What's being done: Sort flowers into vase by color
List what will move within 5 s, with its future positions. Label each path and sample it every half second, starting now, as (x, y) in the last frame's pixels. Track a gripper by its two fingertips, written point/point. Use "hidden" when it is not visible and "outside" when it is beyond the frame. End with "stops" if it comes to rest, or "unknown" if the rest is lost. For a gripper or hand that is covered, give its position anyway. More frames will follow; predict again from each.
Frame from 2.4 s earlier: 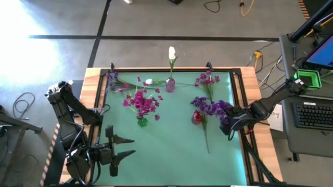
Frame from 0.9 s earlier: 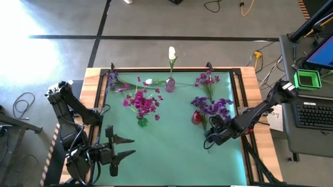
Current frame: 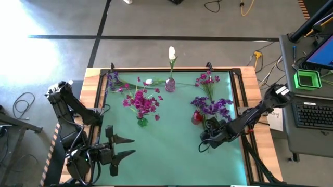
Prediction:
purple flower bunch: (203, 114) (203, 114) (201, 113) (201, 114) (203, 116) (205, 117) (205, 117) (206, 117) (206, 117) (206, 117) (211, 115)
robot's right gripper: (203, 133)/(208, 130) (203, 132)/(207, 129) (204, 130)/(206, 128) (206, 129)/(206, 129) (214, 131)/(214, 131) (216, 134)/(216, 134) (215, 135)/(218, 133) (210, 129)/(214, 125) (208, 129)/(212, 125) (209, 128)/(211, 126) (210, 127)/(211, 127)

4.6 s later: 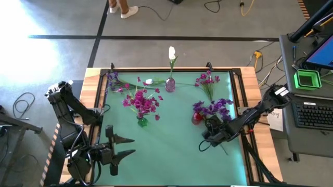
purple flower bunch: (206, 117) (212, 115) (217, 113) (222, 106) (225, 92) (226, 74) (235, 51) (215, 58) (190, 75) (193, 73) (211, 63)
robot's right gripper: (209, 127)/(211, 126) (211, 127)/(212, 126) (217, 121)/(218, 121) (221, 116)/(221, 116) (228, 102)/(229, 102) (227, 89)/(228, 88) (232, 66)/(233, 66) (213, 72)/(214, 71) (183, 88)/(184, 87) (196, 83)/(197, 82) (206, 78)/(207, 77)

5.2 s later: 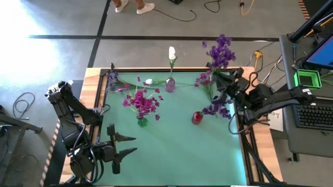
purple flower bunch: (218, 59) (220, 59) (220, 60) (214, 66) (208, 71) (202, 76) (198, 81) (196, 84) (189, 87) (176, 90) (163, 92)
robot's right gripper: (213, 72)/(213, 71) (216, 71)/(216, 71) (213, 72)/(214, 71) (211, 79)/(211, 79) (203, 82)/(203, 82) (199, 87)/(199, 87) (196, 91)/(196, 91) (194, 94)/(194, 93) (193, 96)/(193, 94) (193, 99)/(193, 93) (192, 95)/(193, 89)

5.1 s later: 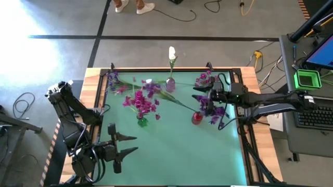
purple flower bunch: (160, 93) (161, 100) (162, 102) (162, 102) (162, 102) (162, 102) (162, 102) (162, 102) (162, 100) (164, 94) (165, 87)
robot's left gripper: (137, 139)/(138, 147) (137, 139)/(138, 147) (136, 138)/(137, 146) (132, 139)/(133, 147) (129, 141)/(130, 150) (128, 142)/(128, 151) (127, 140)/(128, 149) stops
robot's right gripper: (192, 95)/(193, 88) (193, 90)/(195, 82) (189, 83)/(192, 74) (181, 87)/(185, 78) (177, 99)/(180, 90) (177, 105)/(179, 97) (177, 107)/(179, 100) (177, 108)/(179, 101) (176, 110)/(178, 104) (177, 106)/(177, 106) (178, 97)/(178, 97)

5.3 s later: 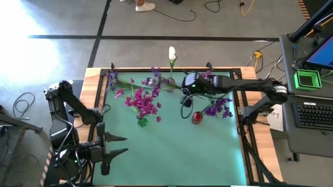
purple flower bunch: (166, 84) (177, 62) (196, 52) (203, 57) (200, 70) (198, 79) (200, 77) (204, 78) (207, 76) (209, 72) (209, 72)
robot's left gripper: (127, 140)/(128, 148) (129, 137)/(130, 146) (146, 148)/(144, 157) (164, 121)/(164, 131) (176, 88)/(177, 102) (183, 89)/(184, 102) (185, 96)/(185, 97) (183, 96)/(183, 96) (182, 96)/(182, 96) (182, 96)/(183, 98) (182, 96)/(183, 104)
robot's right gripper: (180, 90)/(180, 89) (185, 71)/(185, 71) (193, 65)/(194, 64) (197, 69)/(197, 68) (189, 85)/(189, 84) (183, 88)/(183, 87) (184, 89)/(184, 88) (183, 91)/(183, 84) (185, 89)/(186, 82) (188, 85)/(188, 85) (195, 77)/(196, 77)

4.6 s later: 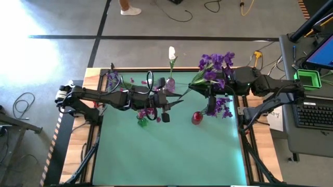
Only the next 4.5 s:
purple flower bunch: (210, 71) (209, 72) (208, 73) (211, 79) (207, 81) (202, 83) (198, 85) (196, 88) (192, 89) (190, 89)
robot's left gripper: (182, 96)/(183, 100) (181, 95)/(182, 103) (167, 95)/(167, 105) (143, 94)/(142, 104) (131, 88)/(131, 99) (132, 89)/(132, 100) stops
robot's right gripper: (189, 85)/(189, 85) (196, 75)/(196, 75) (196, 85)/(196, 84) (200, 94)/(200, 94) (198, 97)/(198, 97) (197, 98)/(197, 98) (194, 100)/(194, 100) (194, 102)/(195, 102) (193, 104)/(194, 100) (192, 104)/(195, 98)

